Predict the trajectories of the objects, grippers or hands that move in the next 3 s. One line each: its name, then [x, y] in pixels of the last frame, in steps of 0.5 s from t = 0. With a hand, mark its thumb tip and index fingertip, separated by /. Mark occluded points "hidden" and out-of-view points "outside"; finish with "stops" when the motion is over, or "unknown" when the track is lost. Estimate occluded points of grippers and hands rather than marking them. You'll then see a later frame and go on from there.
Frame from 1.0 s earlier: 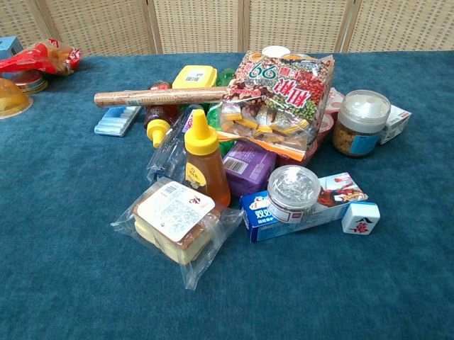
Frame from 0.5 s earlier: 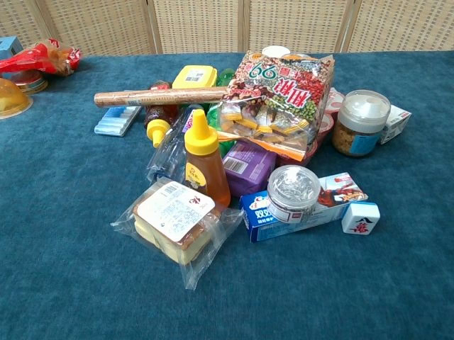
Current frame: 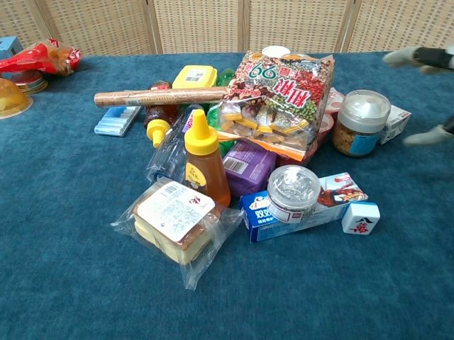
colorful multigrain snack bag: [276, 103] [276, 103] [270, 102] [261, 104] [263, 111] [278, 73] [284, 24]
wooden rolling pin: [162, 96] [162, 96] [160, 97] [149, 99] [130, 104] [121, 106] [121, 106]
five-fingered robot hand: [405, 141]/[384, 59] [344, 120]/[326, 35] [308, 125]/[282, 39] [283, 132]/[259, 54] [281, 136]/[265, 75] [292, 88]/[281, 32] [294, 35]/[285, 0]

